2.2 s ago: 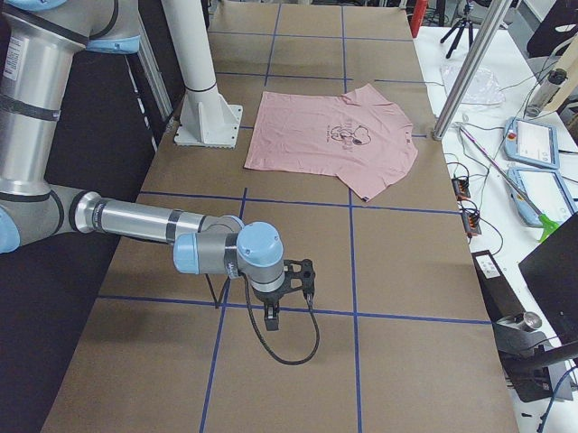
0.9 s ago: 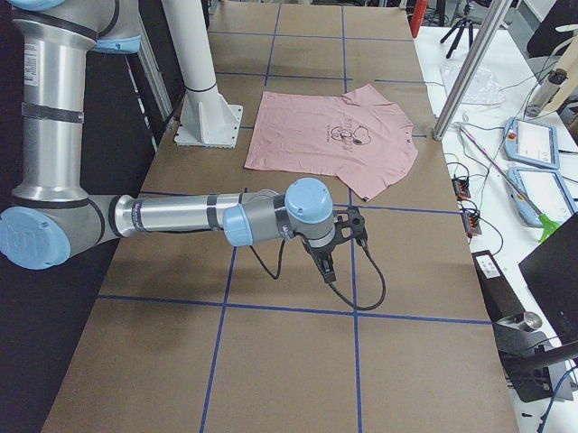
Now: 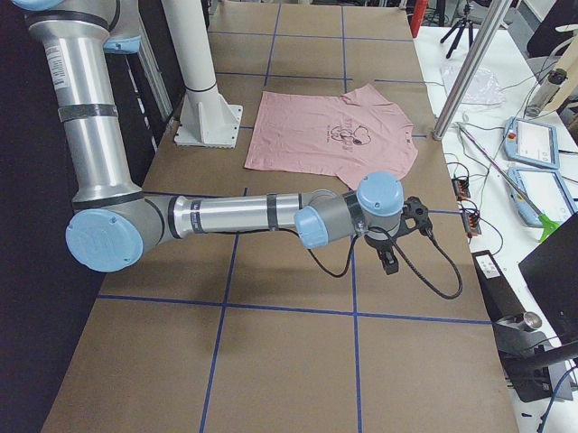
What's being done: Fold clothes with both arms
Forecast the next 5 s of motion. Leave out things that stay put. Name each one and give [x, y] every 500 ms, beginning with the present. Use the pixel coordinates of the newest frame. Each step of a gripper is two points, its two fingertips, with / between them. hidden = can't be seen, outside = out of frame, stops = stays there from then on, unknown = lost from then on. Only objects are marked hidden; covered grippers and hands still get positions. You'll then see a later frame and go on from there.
robot's left gripper: outside [368, 4]/[357, 11] [367, 9]/[356, 15] stops
robot's right gripper: [374, 236]/[386, 267] [391, 201]/[397, 228] [384, 183]/[387, 203] [373, 182]/[375, 198] [368, 190]/[369, 203] [366, 191]/[367, 202] [366, 190]/[366, 199] [367, 190]/[367, 198] [366, 194]/[367, 202] [366, 196]/[366, 203] [370, 187]/[370, 187]

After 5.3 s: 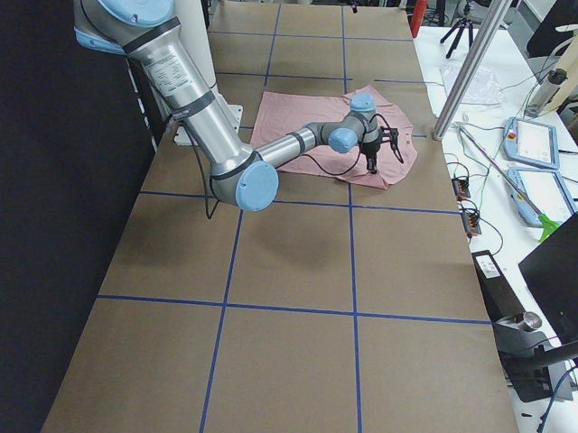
robot's left gripper: [366, 9]/[355, 16] [367, 9]/[356, 16] [367, 9]/[356, 16] [368, 12]/[357, 18] [368, 31]/[360, 37] [367, 56]/[364, 61] [370, 74]/[369, 80] [372, 83]/[371, 89] [371, 87]/[370, 92] [369, 91]/[369, 92] [372, 88]/[372, 88]
robot's right gripper: [374, 173]/[374, 173] [372, 157]/[372, 158] [371, 155]/[370, 159] [377, 144]/[376, 158] [378, 154]/[382, 171] [364, 186]/[370, 207] [359, 193]/[366, 214] stops

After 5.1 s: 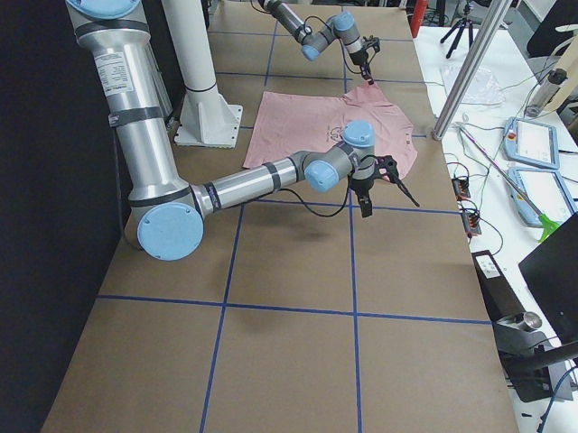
robot's left gripper: [372, 86]/[372, 86] [367, 96]/[367, 96] [369, 106]/[369, 106] [363, 97]/[363, 105] [340, 81]/[337, 89] [311, 82]/[305, 88] [285, 87]/[283, 93] [274, 92]/[273, 97] [269, 92]/[267, 97] stops
robot's right gripper: [359, 194]/[365, 216] [360, 194]/[366, 215] [360, 193]/[367, 214] [360, 185]/[365, 206] [336, 160]/[336, 181] [286, 145]/[282, 164] [258, 146]/[252, 163] [253, 147]/[246, 163] stops

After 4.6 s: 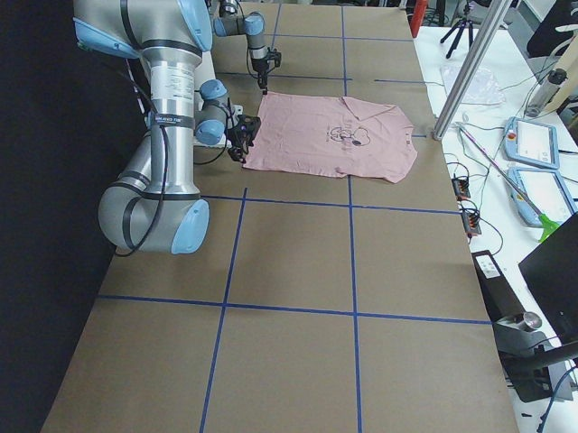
robot's right gripper: [252, 147]/[245, 163] [248, 148]/[242, 163] [244, 154]/[238, 164] [245, 158]/[241, 163] [246, 162]/[242, 169] [246, 165]/[242, 172] stops

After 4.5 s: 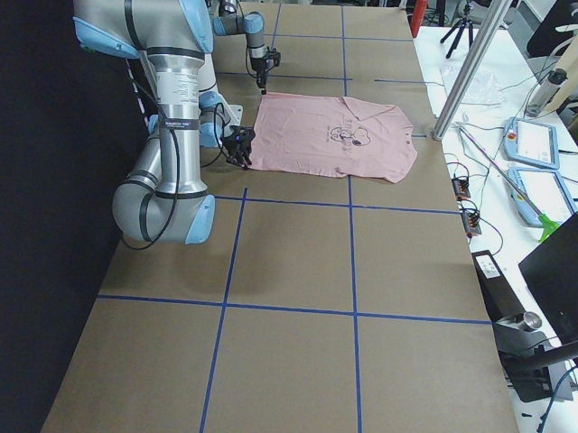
pink printed T-shirt: [331, 136] [331, 136] [324, 134] [314, 131] [307, 129] [317, 132] [327, 134] [334, 135] stops
robot's left gripper: [265, 96]/[265, 96] [265, 96]/[265, 97] [261, 90]/[261, 90] [250, 60]/[250, 60] [265, 55]/[265, 56] [308, 61]/[308, 61] [337, 66]/[337, 67] [360, 81]/[360, 82] [364, 81]/[362, 87] [352, 71]/[347, 81] [320, 80]/[316, 87]
robot's right gripper: [250, 165]/[247, 169] [249, 166]/[249, 167] [250, 159]/[250, 159] [235, 122]/[235, 122] [244, 113]/[244, 113] [293, 120]/[293, 120] [336, 141]/[336, 141] [370, 165]/[370, 166] [377, 164]/[375, 174] [372, 158]/[372, 175] [370, 159]/[370, 176]

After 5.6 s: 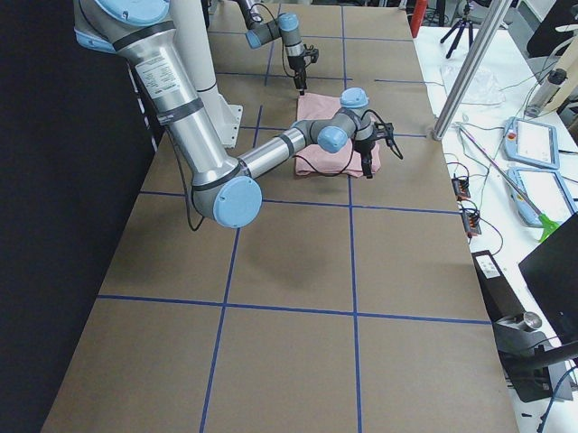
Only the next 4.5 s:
pink printed T-shirt: [336, 135] [336, 135] [336, 135] [339, 132] [348, 122] [357, 113] [363, 112] [368, 112] stops
robot's left gripper: [305, 92]/[303, 97] [303, 94]/[300, 99] [302, 97]/[301, 98] [305, 94]/[305, 94] [339, 82]/[339, 82] [382, 76]/[382, 76] [396, 74]/[395, 76] [392, 63]/[387, 73] stops
robot's right gripper: [369, 160]/[370, 178] [369, 161]/[370, 178] [369, 161]/[370, 179] [369, 162]/[369, 180] [369, 163]/[369, 180] [369, 163]/[369, 180] [369, 158]/[369, 176] [366, 140]/[363, 155] [366, 127]/[363, 137] [361, 132]/[359, 141]

